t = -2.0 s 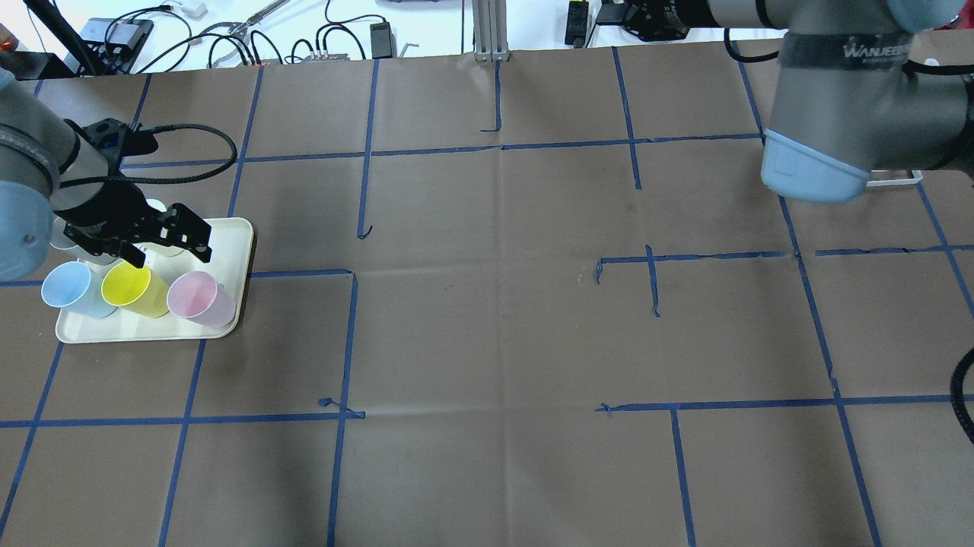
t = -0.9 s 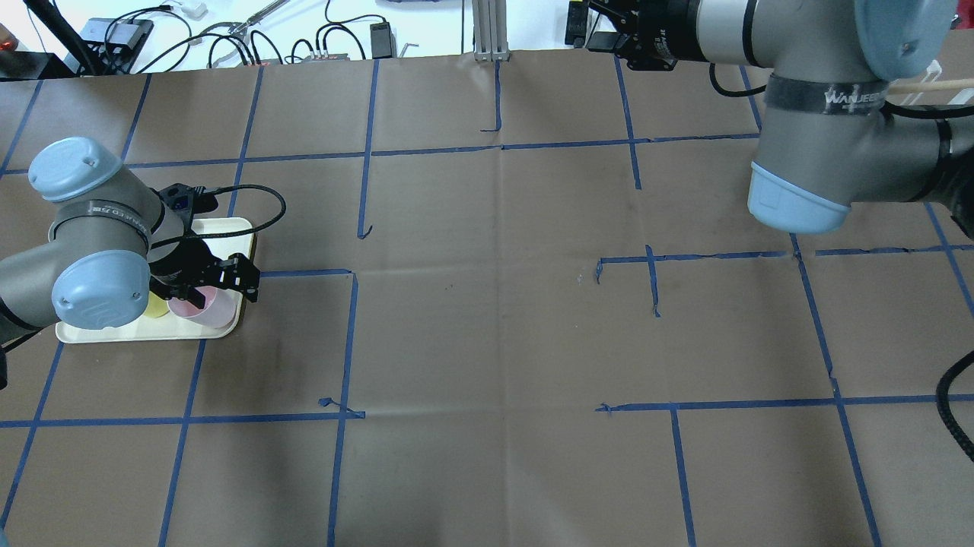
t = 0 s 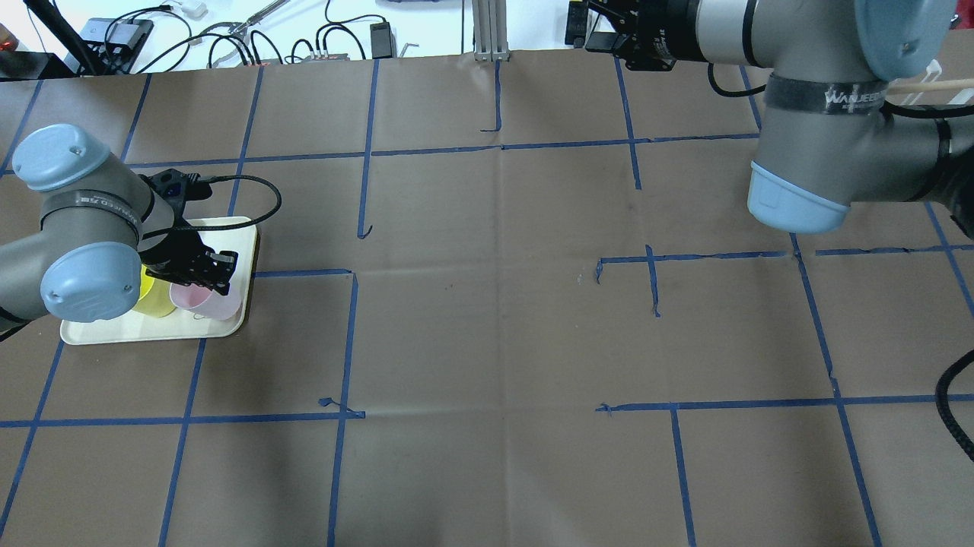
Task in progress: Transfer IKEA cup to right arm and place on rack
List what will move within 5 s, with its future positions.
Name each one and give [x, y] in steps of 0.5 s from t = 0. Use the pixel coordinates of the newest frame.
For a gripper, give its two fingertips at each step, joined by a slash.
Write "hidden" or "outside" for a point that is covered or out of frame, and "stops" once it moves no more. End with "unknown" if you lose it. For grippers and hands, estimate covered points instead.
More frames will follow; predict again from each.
pink plastic cup: [205, 299] [171, 250] [200, 198] [229, 145] [275, 93] [341, 65] [391, 84] [431, 104] [457, 113] [463, 115] [466, 115]
robot's left gripper: [223, 289]/[225, 288] [181, 242]/[184, 242] [161, 184]/[164, 184] [219, 133]/[221, 133] [275, 95]/[276, 96] [332, 70]/[333, 71] [394, 100]/[395, 101] [431, 123]/[432, 125] [455, 129]/[456, 130] [459, 133]/[460, 135] [462, 134]/[463, 136]
robot's right gripper: outside/[587, 40] outside/[583, 41] outside/[582, 44] [547, 7]/[579, 65] [547, 14]/[577, 72] [548, 15]/[577, 73] [548, 17]/[577, 76] [551, 15]/[575, 75] [561, 5]/[567, 69] [571, 43]/[566, 108] [571, 40]/[561, 107]

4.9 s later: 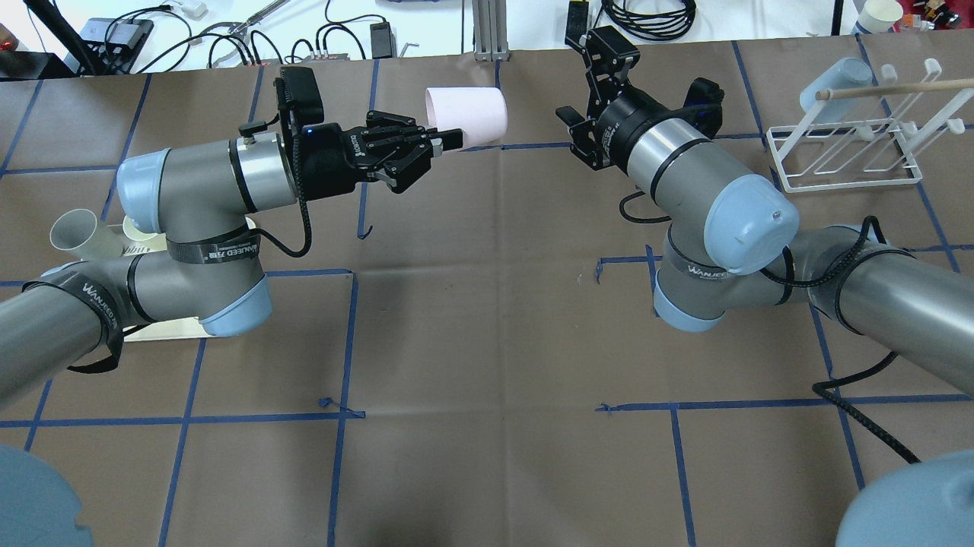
pink plastic cup: [466, 115] [466, 115] [466, 115] [466, 115] [464, 113] [464, 111] [462, 111] [459, 109] [457, 108] [457, 108] [490, 95]
robot's left gripper: [462, 134]/[462, 136] [463, 133]/[464, 135] [462, 132]/[463, 134] [462, 132]/[463, 133] [462, 130]/[463, 132] [462, 130]/[463, 132] [462, 130]/[463, 132] [462, 130]/[463, 132] [458, 123]/[465, 133] [433, 109]/[459, 139] [402, 102]/[434, 118]
robot's right gripper: [572, 41]/[562, 107] [537, 54]/[532, 120] [517, 75]/[514, 140] [502, 76]/[501, 141] [489, 61]/[488, 128] [479, 54]/[480, 121] [474, 57]/[475, 121] [469, 67]/[470, 112] [467, 69]/[469, 109] [467, 68]/[469, 109] [478, 60]/[481, 100]

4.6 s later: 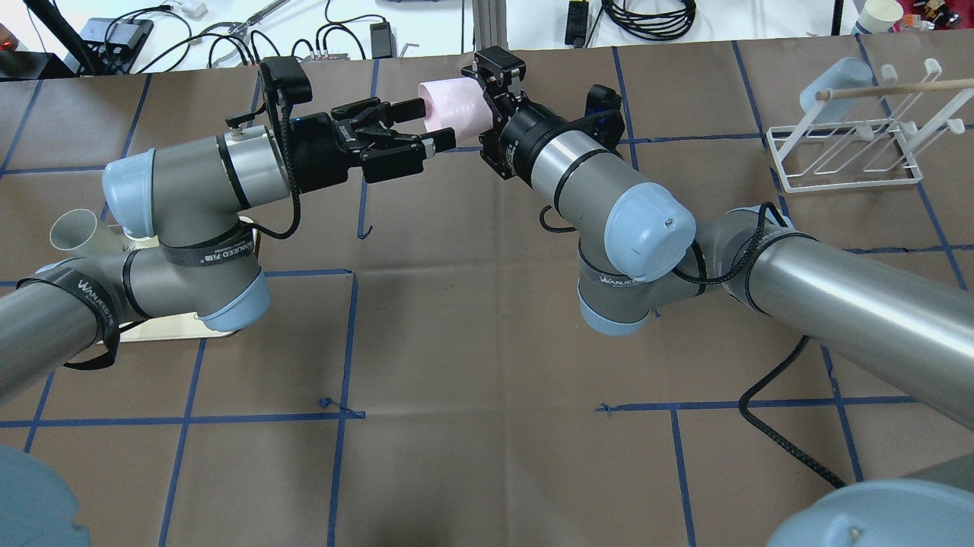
pink plastic cup: [457, 108] [503, 90] [562, 71] [621, 55] hidden hidden hidden [956, 43] [951, 47] [944, 51] [939, 54]
robot's left gripper: [427, 107]/[455, 135] [387, 101]/[421, 111] [333, 126]/[378, 122] [280, 153]/[333, 141] [260, 161]/[325, 151] [228, 165]/[301, 159] [208, 190]/[285, 190] [217, 191]/[291, 193] [217, 185]/[290, 187] [199, 185]/[273, 185] [199, 188]/[274, 186]
robot's right gripper: [467, 67]/[469, 108] [489, 53]/[493, 92] [563, 20]/[578, 51] outside/[682, 9] outside outside outside outside [941, 15]/outside [931, 22]/[962, 6] [927, 27]/[957, 11]

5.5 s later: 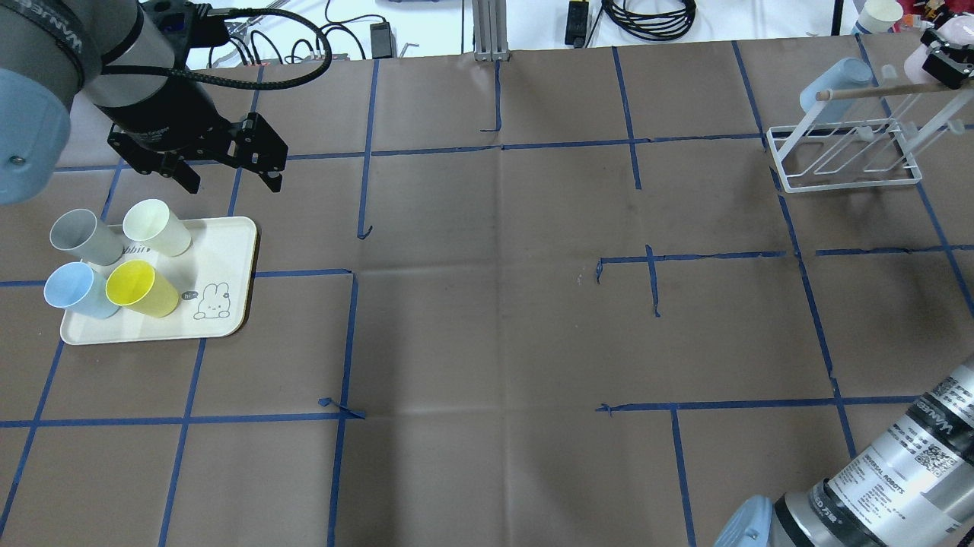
pink plastic cup: [934, 58] [920, 75] [911, 88] [912, 88] [912, 88] [912, 88] [912, 88] [912, 88] hidden hidden hidden
robot's right gripper: [922, 32]/[952, 17] [916, 40]/[959, 19] [921, 35]/[965, 13] outside outside [966, 9]/outside [849, 82]/[909, 79] [756, 142]/[818, 137] [680, 172]/[757, 167] [662, 199]/[743, 189] [667, 200]/[749, 189]

